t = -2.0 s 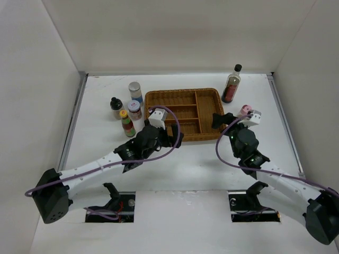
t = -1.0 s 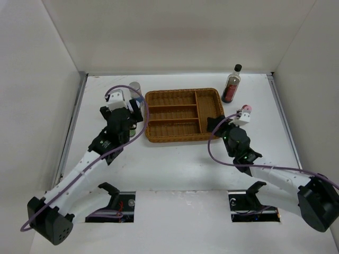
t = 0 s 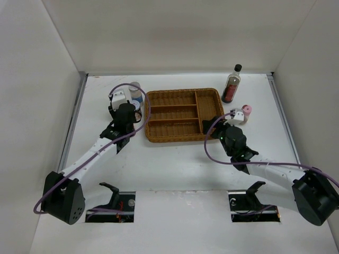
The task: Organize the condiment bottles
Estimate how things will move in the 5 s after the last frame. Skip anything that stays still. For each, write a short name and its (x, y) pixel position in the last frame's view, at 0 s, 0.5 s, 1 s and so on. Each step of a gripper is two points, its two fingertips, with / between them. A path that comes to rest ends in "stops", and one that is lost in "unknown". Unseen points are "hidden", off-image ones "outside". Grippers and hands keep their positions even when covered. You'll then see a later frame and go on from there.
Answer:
yellow-capped sauce bottle: hidden (141, 113) hidden (157, 92) hidden (158, 93) stops
silver-lidded shaker with blue label: (136, 94) (136, 94) (136, 94) (136, 94) (136, 94) (136, 94) hidden hidden (135, 85) (142, 73) (178, 92)
robot's left gripper: (120, 113)/(127, 111) (129, 94)/(137, 92) (150, 74)/(157, 73) (153, 76)/(159, 76) (151, 84)/(160, 83) (141, 81)/(158, 77) (129, 88)/(144, 83) (127, 87)/(141, 83) (128, 87)/(138, 83) (122, 55)/(136, 50) (178, 73)/(190, 73)
robot's right gripper: (203, 120)/(215, 122) (203, 120)/(215, 122) (204, 120)/(215, 122) (203, 120)/(215, 122) (203, 120)/(215, 122) (203, 120)/(215, 122) (203, 120)/(215, 122) (202, 120)/(215, 122) (202, 119)/(215, 121) (209, 117)/(211, 117) (220, 116)/(221, 116)

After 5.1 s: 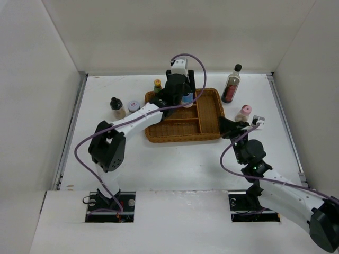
short white-lidded jar: (135, 110) (135, 110) (135, 110) (135, 110) (135, 110) hidden hidden hidden (149, 108) hidden hidden
robot's left gripper: (181, 79)/(193, 79) (182, 78)/(193, 79) (184, 80)/(194, 80) (181, 87)/(197, 88) (156, 88)/(173, 86) (130, 113)/(144, 108) (128, 107)/(140, 102) (128, 107)/(139, 103) (146, 103)/(158, 101) (154, 106)/(166, 105) (148, 107)/(166, 104)
robot's right gripper: (220, 116)/(220, 117) (218, 118)/(219, 118) (219, 117)/(220, 118) (218, 117)/(220, 118) (218, 117)/(220, 118) (215, 119)/(219, 120) (213, 119)/(219, 120) stops

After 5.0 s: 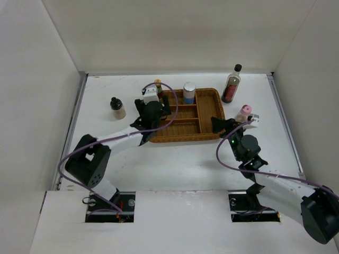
black-capped spice bottle: (118, 108) hidden hidden hidden hidden hidden hidden hidden (189, 109) stops
robot's left gripper: (147, 105)/(165, 103) (114, 108)/(130, 100) (111, 105)/(124, 98) (110, 105)/(120, 100) (123, 89)/(135, 85) (175, 93)/(188, 93) (184, 101)/(195, 103) (181, 108)/(194, 110) (162, 108)/(183, 108) (118, 131)/(134, 121) (122, 135)/(135, 125)
robot's right gripper: (212, 117)/(222, 119) (212, 117)/(222, 120) (211, 117)/(221, 120) (212, 117)/(222, 120) (212, 117)/(222, 120) (220, 115)/(226, 117) (221, 114)/(229, 118) (221, 115)/(229, 119) (221, 116)/(223, 117) (230, 71)/(245, 77) (228, 72)/(245, 75)

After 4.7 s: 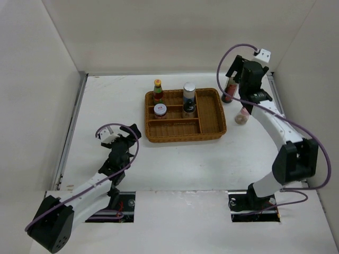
tall glass bottle with red label: (231, 85) (232, 85) (234, 83) (201, 103) (178, 105) (161, 109) (160, 118) (161, 120) stops
robot's right gripper: (233, 67)/(250, 74) (230, 73)/(240, 75) (239, 72)/(247, 73) (200, 86)/(208, 86) (164, 102)/(171, 100) (155, 96)/(162, 94) (153, 108)/(160, 105) (154, 112)/(163, 109) (151, 109)/(167, 103) (194, 96)/(213, 96) (247, 102)/(263, 111)

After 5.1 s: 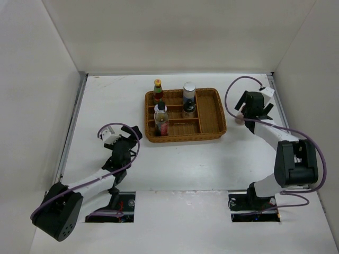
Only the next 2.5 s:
pink-capped spice bottle: (243, 115) (239, 110) (203, 118) (192, 125) stops
robot's left gripper: (123, 137)/(136, 126) (123, 138)/(136, 128) (123, 139)/(135, 128) (122, 140)/(135, 129) (122, 137)/(136, 125) (116, 131)/(130, 118)
robot's right gripper: (243, 105)/(258, 113) (239, 102)/(248, 105) (200, 109)/(209, 109) (187, 118)/(196, 118) (188, 114)/(205, 113) (242, 113)/(253, 125)

